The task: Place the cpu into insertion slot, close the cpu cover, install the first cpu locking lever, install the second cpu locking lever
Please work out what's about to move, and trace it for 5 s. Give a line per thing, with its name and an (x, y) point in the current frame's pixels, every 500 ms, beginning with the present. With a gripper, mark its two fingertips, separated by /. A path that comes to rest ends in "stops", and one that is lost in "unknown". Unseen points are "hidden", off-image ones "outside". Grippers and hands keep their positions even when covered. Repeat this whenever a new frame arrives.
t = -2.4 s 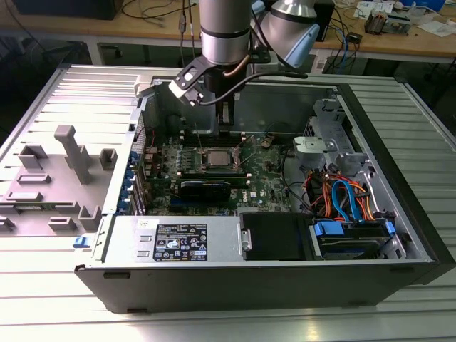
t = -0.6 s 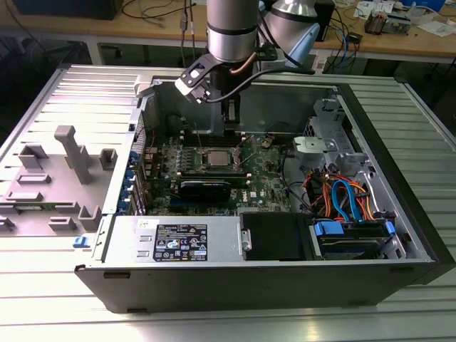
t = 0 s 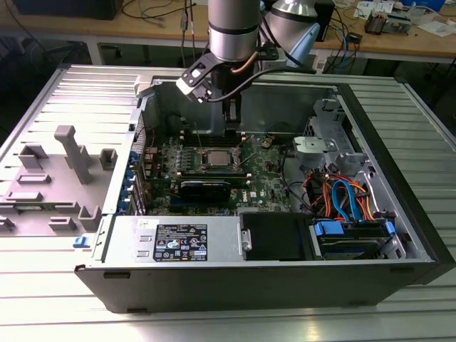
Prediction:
gripper: (230, 135)/(230, 135) (232, 133)/(232, 133) (238, 134)/(238, 133) (242, 134)/(242, 133) (245, 134)/(245, 133) (247, 134)/(247, 133) (249, 134)/(249, 134) stops

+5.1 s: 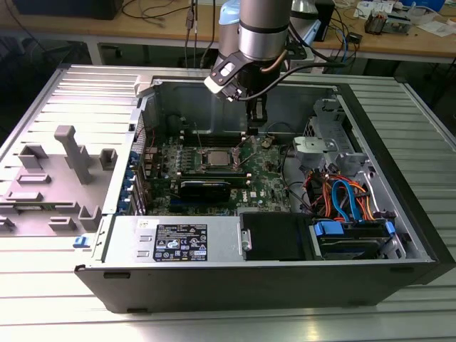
gripper: (252, 134)/(252, 134) (253, 134)/(253, 134) (258, 134)/(258, 134) (263, 135)/(263, 135) (270, 136)/(270, 136) (272, 137)/(272, 137) (272, 137)/(272, 137) (272, 137)/(272, 137) (272, 137)/(272, 137) (270, 140)/(270, 140) (266, 143)/(266, 142)

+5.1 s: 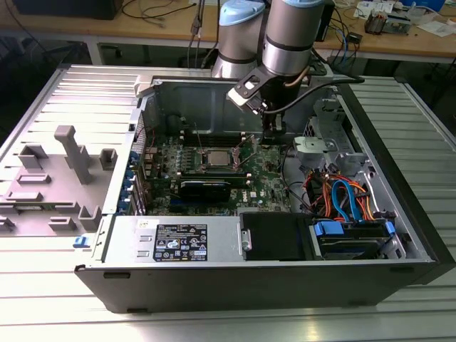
metal CPU socket cover: (245, 150) (242, 149) (239, 149) (236, 148) (230, 151) (224, 155) (219, 157) stops
gripper: (266, 143)/(266, 143) (258, 144)/(258, 144) (251, 144)/(251, 143) (246, 143)/(246, 143) (240, 143)/(240, 143) (236, 143)/(236, 143) (229, 144)/(229, 144) (225, 145)/(225, 144) (225, 145)/(225, 144) stops

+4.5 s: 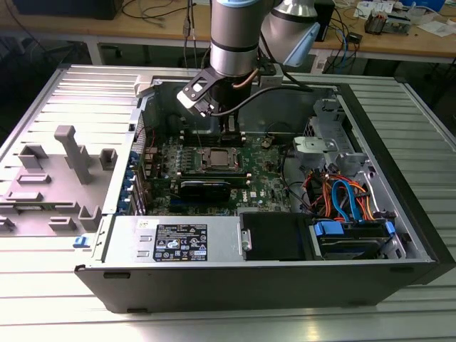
gripper: (225, 145)/(225, 144) (222, 145)/(222, 145) (216, 147)/(216, 147) (212, 151)/(212, 150) (210, 154)/(210, 154) (209, 158)/(209, 157) (209, 158)/(209, 157) (207, 157)/(207, 157) (207, 158)/(207, 158) (221, 154)/(221, 154) (222, 154)/(222, 154)

